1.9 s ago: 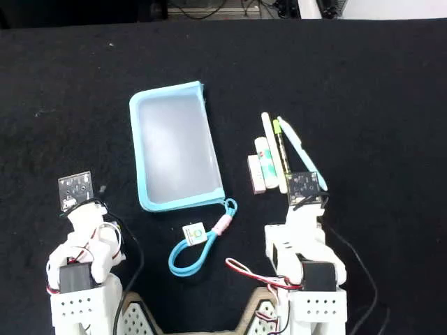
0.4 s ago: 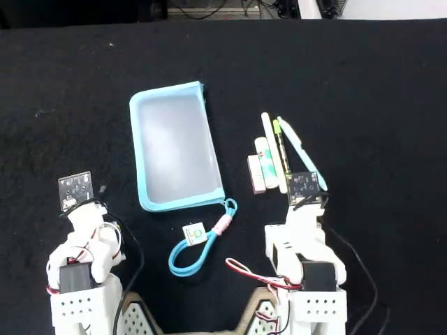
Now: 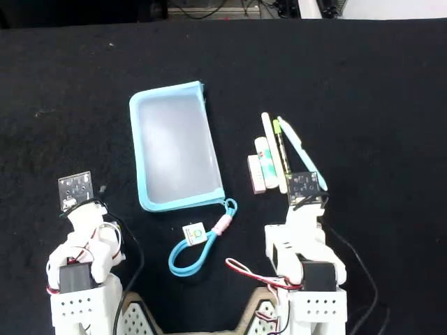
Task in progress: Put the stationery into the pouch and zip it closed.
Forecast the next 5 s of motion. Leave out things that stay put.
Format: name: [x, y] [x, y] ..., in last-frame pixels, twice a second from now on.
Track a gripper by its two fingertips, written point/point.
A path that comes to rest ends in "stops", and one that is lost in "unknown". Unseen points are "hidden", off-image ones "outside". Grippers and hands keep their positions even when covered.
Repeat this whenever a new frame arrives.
left gripper: [107, 213]/[103, 212] [107, 213]/[103, 212] [107, 213]/[103, 212] [107, 213]/[103, 212] [107, 213]/[103, 212] [107, 213]/[103, 212] [101, 196]/[97, 195] [87, 152]/[83, 153] [87, 153]/[82, 155] [95, 157]/[90, 160] [96, 158]/[92, 160]
right gripper: [281, 225]/[286, 224] [281, 225]/[286, 224] [281, 225]/[286, 224] [281, 225]/[286, 224] [281, 225]/[286, 224] [281, 225]/[286, 224] [276, 211]/[281, 210] [272, 207]/[277, 205] [266, 203]/[271, 201] [258, 182]/[263, 180] [242, 172]/[267, 170]

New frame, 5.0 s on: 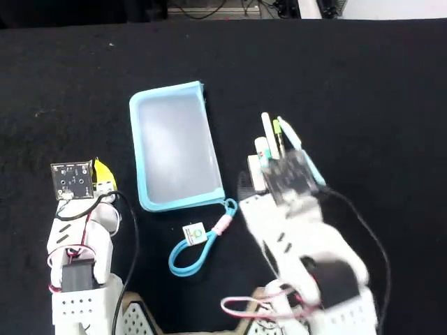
blue mesh zipper pouch: [177, 149] [177, 149] [177, 149] [177, 149] [184, 152] [187, 153] [187, 153] [187, 153] [187, 153] [190, 156] [193, 161]
right gripper: [242, 172]/[267, 170] [219, 202]/[242, 193] [219, 223]/[240, 211] [222, 228]/[237, 218] [246, 224]/[254, 218] [249, 225]/[260, 216] [246, 226]/[259, 216] [249, 226]/[259, 218] [251, 226]/[259, 220] [254, 228]/[261, 222] [256, 231]/[266, 224]

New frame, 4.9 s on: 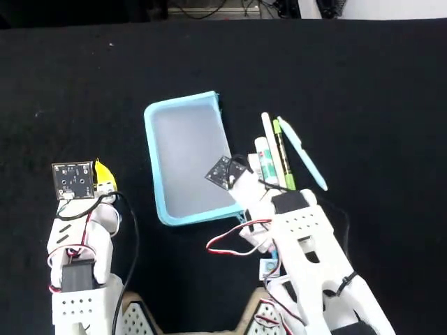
blue mesh zipper pouch: [193, 161] [193, 161] [193, 161] [193, 161] [193, 161] [183, 147] [169, 142] [155, 144] [141, 148] [136, 150] [133, 152]
left gripper: [97, 158]/[93, 161] [97, 158]/[93, 161] [97, 158]/[93, 161] [97, 160]/[93, 161] [98, 161]/[94, 162] [113, 161]/[109, 162] [146, 173]/[127, 169] [152, 183]/[130, 175] [151, 191]/[131, 180] [152, 194]/[130, 181] [153, 197]/[128, 181]
right gripper: [256, 230]/[265, 223] [254, 233]/[266, 224] [252, 236]/[267, 225] [254, 232]/[264, 224] [256, 228]/[262, 223] [240, 199]/[245, 195] [204, 179]/[209, 173] [189, 185]/[194, 179] [180, 197]/[185, 191] [176, 198]/[181, 191] [173, 195]/[178, 188]

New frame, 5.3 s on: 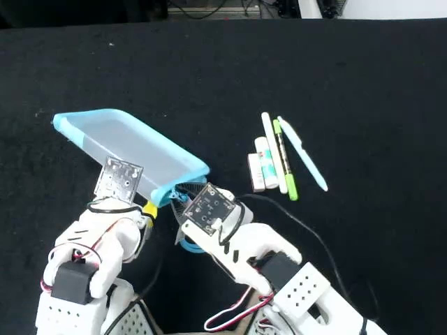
blue mesh zipper pouch: [131, 154] [131, 154] [131, 154] [131, 154] [131, 150] [131, 144] [134, 139] [147, 135] [161, 131] [165, 129] [166, 126]
left gripper: [154, 198]/[126, 181] [140, 194]/[111, 180] [145, 194]/[115, 180] [163, 199]/[132, 180] [168, 199]/[136, 180] [166, 197]/[133, 180] [162, 194]/[130, 179] [154, 189]/[124, 179] [147, 185]/[119, 178] [139, 181]/[109, 176] [134, 177]/[100, 174]

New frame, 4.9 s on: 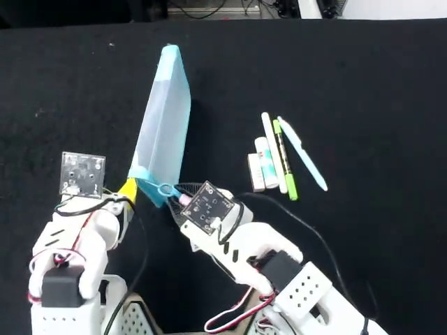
blue mesh zipper pouch: [163, 128] [174, 122] [174, 120] [174, 119] [173, 118] [170, 137] [172, 137] [172, 137] [172, 136] [171, 136] [161, 135]
left gripper: [133, 178]/[98, 174] [139, 176]/[109, 173] [149, 191]/[122, 182] [152, 185]/[125, 180] [155, 179]/[129, 177] [159, 195]/[134, 187] [146, 198]/[124, 188] [148, 195]/[128, 186] [150, 191]/[132, 183] [149, 188]/[133, 180] [133, 183]/[120, 178]
right gripper: [167, 195]/[174, 186] [167, 191]/[173, 182] [164, 189]/[170, 181] [164, 191]/[170, 183] [164, 193]/[170, 185] [163, 193]/[170, 185] [166, 190]/[172, 182] [166, 190]/[172, 182] [166, 190]/[172, 182] [169, 188]/[175, 181] [183, 180]/[190, 173]

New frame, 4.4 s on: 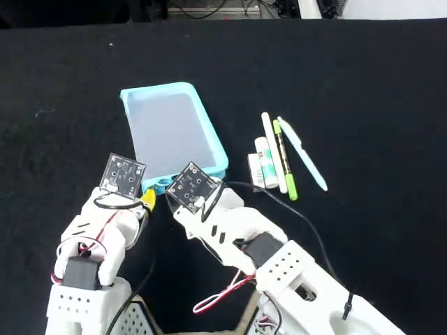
blue mesh zipper pouch: [172, 136] [163, 135] [154, 134] [147, 132] [149, 131] [150, 130] [135, 137] [155, 143] [168, 139] [177, 136] [170, 136]
left gripper: [152, 188]/[135, 181] [137, 184]/[123, 179] [121, 180]/[110, 177] [109, 176]/[100, 174] [114, 172]/[98, 171] [117, 168]/[96, 166] [95, 159]/[88, 157] [109, 154]/[103, 151] [124, 146]/[120, 141] [133, 139]/[131, 133] [131, 136]/[129, 131]
right gripper: [166, 190]/[172, 182] [180, 181]/[187, 174] [195, 173]/[202, 166] [208, 166]/[214, 160] [208, 166]/[215, 159] [209, 166]/[215, 159] [210, 157]/[217, 149] [220, 149]/[228, 139] [224, 154]/[231, 145] [226, 158]/[233, 149] [226, 160]/[233, 151]

